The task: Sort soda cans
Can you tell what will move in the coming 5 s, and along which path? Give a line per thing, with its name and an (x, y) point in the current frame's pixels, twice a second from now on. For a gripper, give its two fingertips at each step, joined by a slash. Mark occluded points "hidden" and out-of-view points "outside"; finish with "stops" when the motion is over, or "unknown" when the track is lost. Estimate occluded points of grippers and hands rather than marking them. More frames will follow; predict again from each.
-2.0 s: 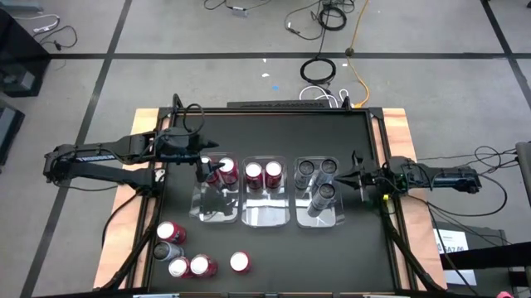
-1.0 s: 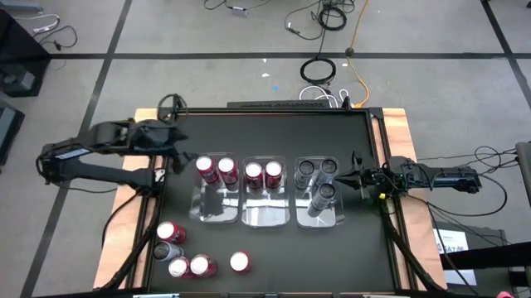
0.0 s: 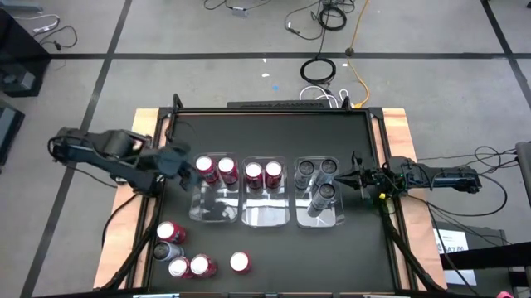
red soda can: (171, 232) (171, 232) (171, 232) (171, 232) (171, 232) (171, 232) (171, 231) (169, 228) (170, 226) (168, 218) (173, 204)
robot's left gripper: (192, 166)/(205, 178) (188, 201)/(203, 211) (161, 218)/(179, 227) (158, 226)/(177, 235) (162, 227)/(180, 238) (161, 227)/(179, 238) (158, 220)/(176, 232) (159, 226)/(177, 238) (162, 226)/(178, 237) (158, 220)/(172, 230) (163, 201)/(177, 211)

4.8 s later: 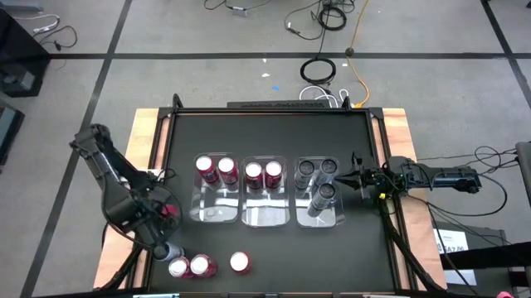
red soda can: (167, 213) (182, 192) (202, 186) (205, 190) (207, 190) (208, 190) stops
robot's left gripper: (153, 208)/(168, 219) (171, 187)/(184, 197) (191, 178)/(201, 191) (198, 180)/(206, 195) (200, 180)/(207, 195) (204, 179)/(212, 195) (203, 181)/(212, 198) (208, 176)/(218, 192) (195, 179)/(206, 197) (189, 212)/(198, 232) (159, 226)/(175, 241)

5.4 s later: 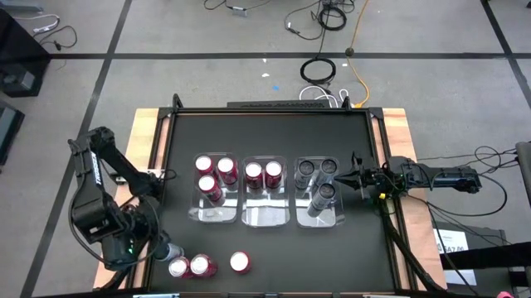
red soda can: (203, 266) (203, 266) (203, 266) (203, 266) (203, 266) (203, 266) (203, 266) (204, 267) (216, 254) (244, 219) (271, 184)
robot's left gripper: (154, 227)/(170, 241) (162, 231)/(171, 252) (188, 245)/(189, 271) (201, 247)/(200, 273) (204, 248)/(204, 274) (204, 248)/(205, 273) (201, 249)/(202, 271) (201, 252)/(202, 275) (208, 246)/(212, 270) (239, 202)/(247, 224) (269, 171)/(273, 192)

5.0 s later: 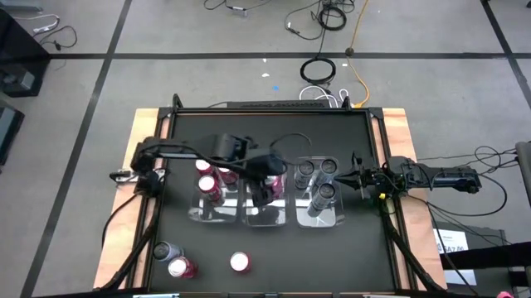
red soda can: (271, 184) (276, 190) stops
robot's left gripper: (269, 171)/(273, 192) (275, 182)/(276, 201) (276, 180)/(278, 199) (279, 181)/(281, 200) (277, 182)/(281, 201) (276, 180)/(279, 202) (262, 174)/(269, 196) (239, 187)/(251, 209) (241, 230)/(246, 258) (237, 245)/(246, 270) (235, 248)/(245, 272)

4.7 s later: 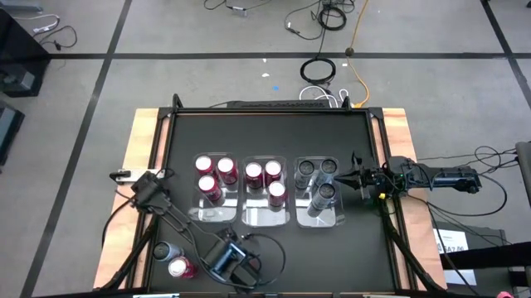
red soda can: hidden hidden hidden (246, 238) (247, 209) (241, 189) (231, 188) stops
robot's left gripper: (236, 247)/(246, 272) (235, 248)/(245, 272) (236, 251)/(244, 269) (243, 239)/(250, 260) (237, 191)/(243, 212) (239, 175)/(240, 197) (223, 170)/(225, 189) (220, 177)/(222, 195) (224, 177)/(226, 194) stops

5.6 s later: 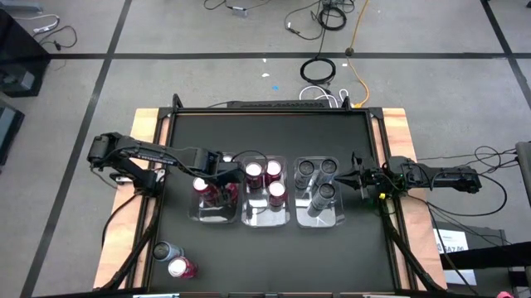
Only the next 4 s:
robot's left gripper: (225, 175)/(228, 193) (225, 174)/(229, 193) (218, 174)/(223, 194) (213, 171)/(222, 189) (199, 188)/(210, 205) (188, 211)/(201, 227) (186, 216)/(198, 233) (187, 217)/(195, 238) (184, 239)/(185, 264)

